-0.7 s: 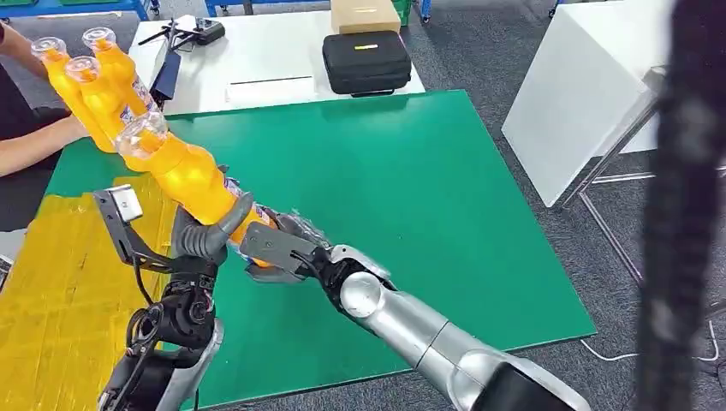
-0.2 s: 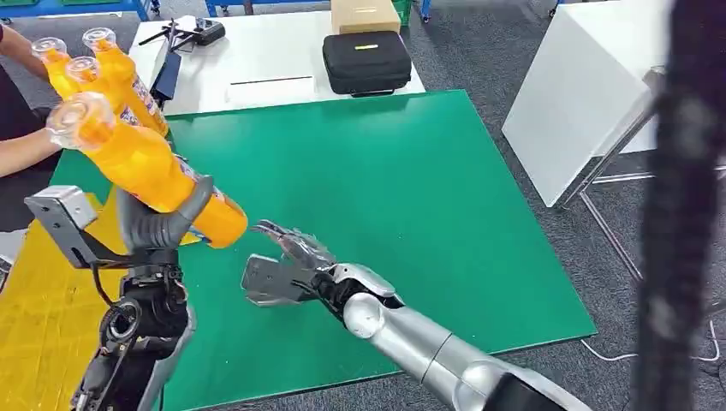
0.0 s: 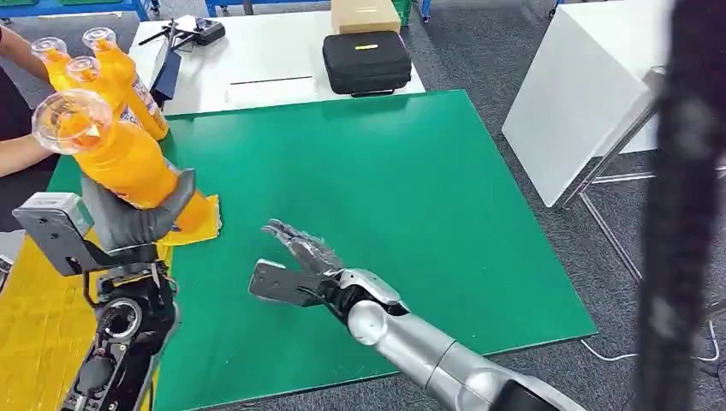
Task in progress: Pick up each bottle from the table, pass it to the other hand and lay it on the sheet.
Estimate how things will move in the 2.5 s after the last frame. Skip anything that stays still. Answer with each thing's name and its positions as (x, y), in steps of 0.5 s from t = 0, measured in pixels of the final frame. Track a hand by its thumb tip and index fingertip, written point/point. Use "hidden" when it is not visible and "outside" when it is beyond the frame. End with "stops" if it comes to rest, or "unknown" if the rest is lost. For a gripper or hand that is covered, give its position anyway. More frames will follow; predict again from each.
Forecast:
orange juice bottle: (133, 169) (140, 241) (157, 267) (166, 254) (167, 255) (125, 248)
left robot hand: (189, 171)/(109, 159) (166, 257)/(155, 211) (172, 283)/(176, 238) (181, 275)/(178, 229) (158, 216)/(141, 170) (152, 178)/(183, 143)
right robot hand: (256, 288)/(265, 226) (365, 198)/(362, 150) (400, 184)/(395, 127) (414, 192)/(408, 134) (429, 196)/(422, 143) (453, 202)/(441, 135)
human hand: outside outside (17, 135)/(45, 153) (78, 219)/(75, 235) (98, 228)/(94, 259) (86, 227)/(81, 260)

